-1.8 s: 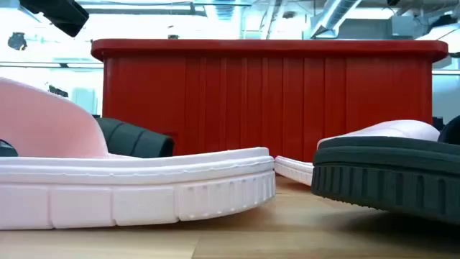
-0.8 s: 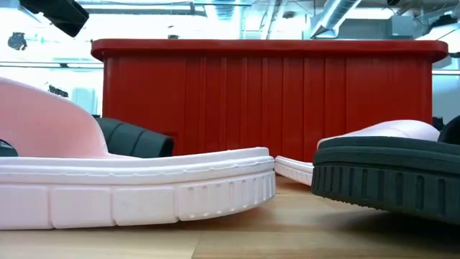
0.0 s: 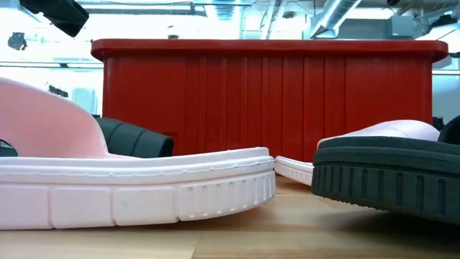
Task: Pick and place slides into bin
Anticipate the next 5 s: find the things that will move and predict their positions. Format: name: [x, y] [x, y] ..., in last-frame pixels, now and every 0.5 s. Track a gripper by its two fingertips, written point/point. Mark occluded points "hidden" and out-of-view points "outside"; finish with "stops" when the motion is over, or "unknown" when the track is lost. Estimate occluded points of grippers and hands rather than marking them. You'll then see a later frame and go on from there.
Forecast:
robot's left gripper: [83, 22]/[83, 22] [83, 22]/[83, 22] [97, 6]/[97, 6] outside outside outside [53, 11]/[53, 11] [14, 63]/[14, 63] outside outside [17, 96]/[17, 96]

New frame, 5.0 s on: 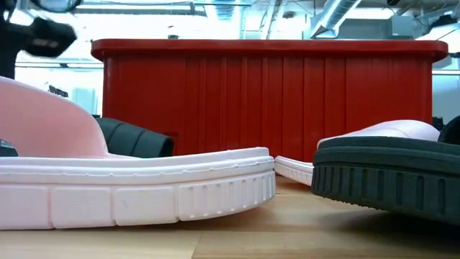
robot's left gripper: [17, 96]/[17, 96] [7, 87]/[7, 87] outside outside outside outside outside outside outside outside outside

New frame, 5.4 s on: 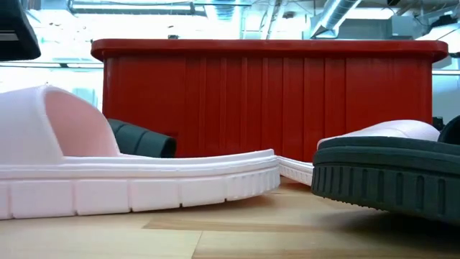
pink slide sandal: [119, 161] [147, 112] [229, 22] hidden [259, 4] [258, 3] [258, 3] [258, 2] [258, 2] [260, 3] [265, 1]
black slide sandal: [395, 175] [410, 175] [415, 176] stops

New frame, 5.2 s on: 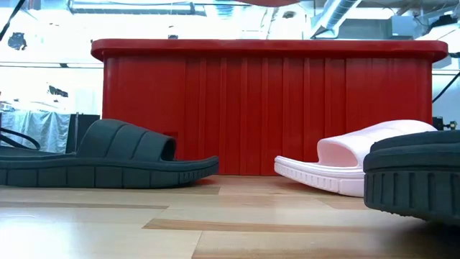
pink slide sandal: [267, 1] [268, 1] [268, 1] [269, 1] [278, 1] [274, 7] [275, 13] [279, 26] [280, 37] hidden hidden
robot's right gripper: outside outside outside/[288, 2] outside outside outside outside [281, 10]/[282, 11] [277, 53]/[277, 54] [281, 80]/[281, 82] [281, 83]/[281, 85]

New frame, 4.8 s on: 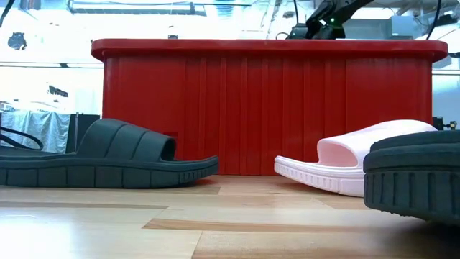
robot's right gripper: [283, 84]/[284, 86] [278, 92]/[278, 94] [280, 110]/[281, 112] [281, 115]/[282, 117] [282, 116]/[286, 122] [281, 116]/[286, 123] [282, 98]/[285, 104] [294, 18]/[297, 26] outside outside outside

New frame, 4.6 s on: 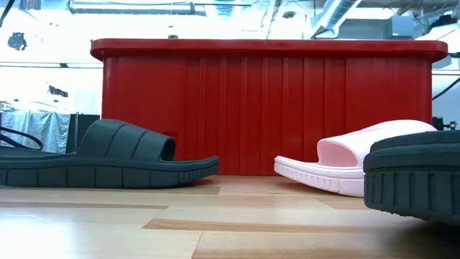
pink slide sandal: [370, 160] [370, 160] [370, 160] [370, 160] [370, 160] [370, 160] [371, 158] [371, 158] [373, 158] [379, 158] [381, 158]
robot's right gripper: outside outside outside/[446, 24] outside/[455, 64] outside outside outside outside outside outside [389, 34]/[404, 56]

